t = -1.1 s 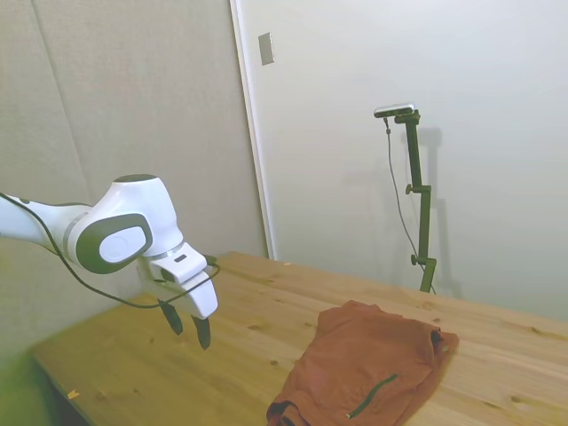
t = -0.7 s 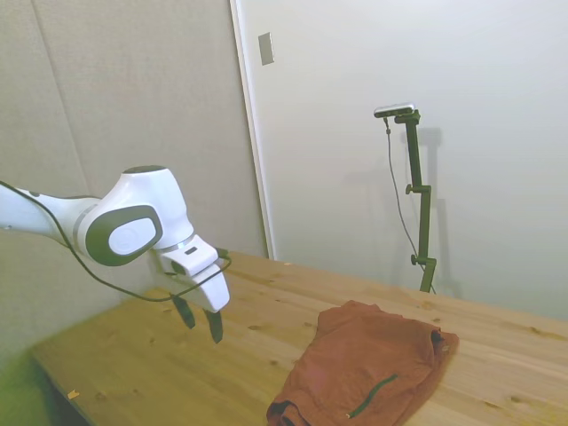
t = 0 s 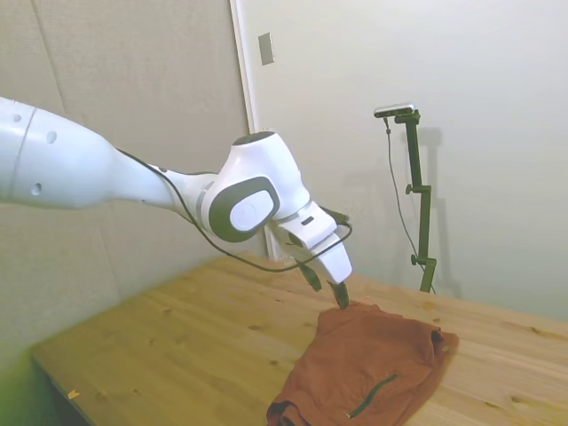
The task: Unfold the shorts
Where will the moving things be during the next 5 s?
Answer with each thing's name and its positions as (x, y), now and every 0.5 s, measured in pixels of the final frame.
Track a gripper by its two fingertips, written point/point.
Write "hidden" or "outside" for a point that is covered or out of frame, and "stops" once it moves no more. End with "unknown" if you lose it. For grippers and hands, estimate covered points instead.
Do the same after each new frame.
rust-orange shorts: (362, 369) (362, 369) (362, 369) (362, 369) (362, 369) (362, 369) (358, 364) (351, 361) (344, 359) stops
gripper: (343, 304)/(320, 288) (424, 327)/(402, 305) (447, 350)/(427, 323) (440, 353)/(423, 328) (433, 348)/(424, 336) (417, 329)/(416, 329) (343, 276)/(343, 276) (287, 267)/(287, 267) (263, 280)/(263, 280) (262, 277)/(256, 276) (281, 272)/(263, 272)

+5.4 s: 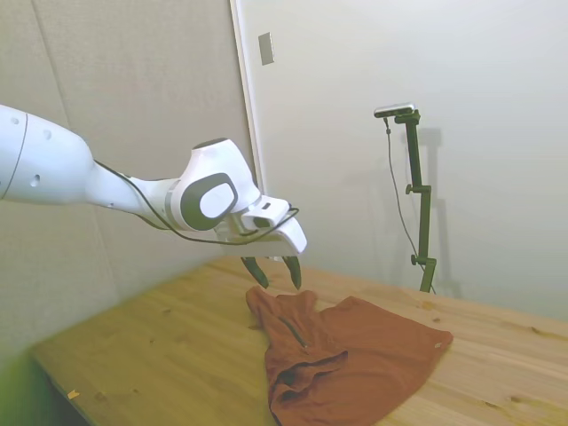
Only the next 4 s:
rust-orange shorts: (342, 359) (342, 359) (342, 359) (342, 359) (342, 359) (341, 359) (339, 360) (336, 360) (328, 361)
gripper: (306, 291)/(275, 290) (352, 331)/(314, 328) (357, 347)/(319, 344) (354, 353)/(317, 349) (345, 350)/(318, 347) (342, 355)/(329, 353) (334, 354)/(334, 354) (324, 346)/(324, 346) (249, 330)/(249, 330)

